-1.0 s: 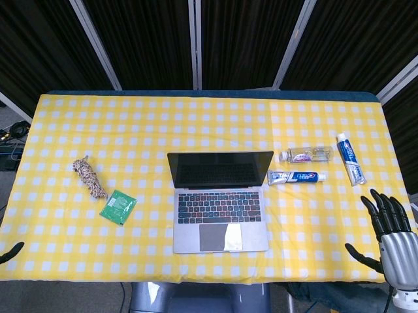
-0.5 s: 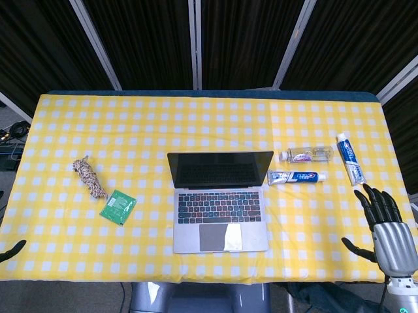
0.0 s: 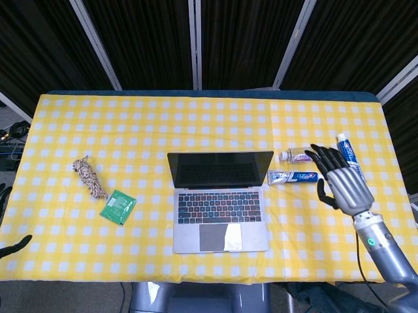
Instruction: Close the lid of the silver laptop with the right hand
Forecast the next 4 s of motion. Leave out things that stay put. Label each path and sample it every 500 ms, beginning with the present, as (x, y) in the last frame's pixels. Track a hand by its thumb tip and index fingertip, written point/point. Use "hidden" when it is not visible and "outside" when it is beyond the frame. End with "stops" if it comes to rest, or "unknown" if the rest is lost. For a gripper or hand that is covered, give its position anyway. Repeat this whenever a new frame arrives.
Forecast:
silver laptop: (220, 202) (220, 202) (220, 202) (220, 208) (220, 217) stops
right hand: (321, 180)/(306, 152) (265, 156)/(244, 134) (253, 166)/(231, 144) (247, 182)/(224, 164) (245, 206)/(222, 192) (244, 231)/(223, 224) (248, 241)/(227, 236) (273, 232)/(257, 212) (308, 215)/(300, 179)

